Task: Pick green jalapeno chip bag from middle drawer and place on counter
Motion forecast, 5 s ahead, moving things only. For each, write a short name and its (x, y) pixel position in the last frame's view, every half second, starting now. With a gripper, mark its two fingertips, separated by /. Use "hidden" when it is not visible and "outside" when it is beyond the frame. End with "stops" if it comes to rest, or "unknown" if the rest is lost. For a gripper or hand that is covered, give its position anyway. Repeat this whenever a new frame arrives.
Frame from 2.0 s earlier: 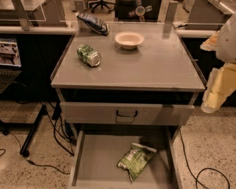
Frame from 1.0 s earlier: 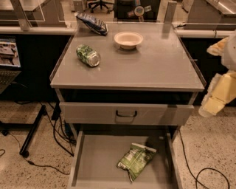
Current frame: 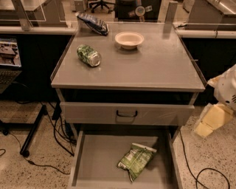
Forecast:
robot gripper: (198, 134)/(209, 82) (197, 134)/(210, 84) (186, 140)/(201, 94) (170, 149)/(189, 109) (164, 151)/(185, 114) (159, 156)/(183, 120) (150, 158)/(177, 128) (144, 159)/(170, 132) (143, 159)/(169, 134) (143, 164)/(167, 138) (139, 168)/(162, 146)

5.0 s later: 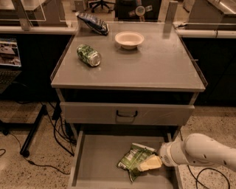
green jalapeno chip bag: (136, 161) (136, 161) (136, 161) (136, 161) (136, 161) (136, 161) (135, 161) (133, 160) (131, 162) (131, 163) (133, 162)
robot gripper: (139, 168)/(162, 146) (137, 170)/(159, 147) (135, 172)/(155, 151) (131, 170)/(152, 150) (129, 167)/(149, 149) (127, 166)/(146, 149) (127, 165)/(145, 150) (129, 161)/(138, 154) (129, 161)/(135, 156) (130, 162)/(135, 156) (132, 161)/(138, 154)

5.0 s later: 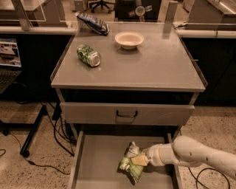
green jalapeno chip bag: (133, 162) (135, 157) (135, 147) (135, 140) (133, 135) (131, 115) (126, 94) (125, 85) (130, 77) (138, 70) (145, 62)
robot gripper: (132, 161)/(138, 154) (133, 156)/(139, 148) (134, 147)/(140, 138) (135, 140)/(140, 131) (133, 135)/(139, 126) (131, 116)/(138, 106) (127, 94)/(135, 83) (126, 85)/(134, 75) (130, 77)/(138, 67) (138, 70)/(145, 61) (146, 62)/(153, 54)

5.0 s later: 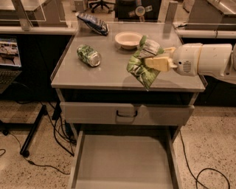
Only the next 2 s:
green jalapeno chip bag: (145, 62) (149, 57) (150, 54) stops
robot gripper: (146, 62)/(153, 54) (149, 57)/(156, 51) (150, 52)/(156, 48) stops

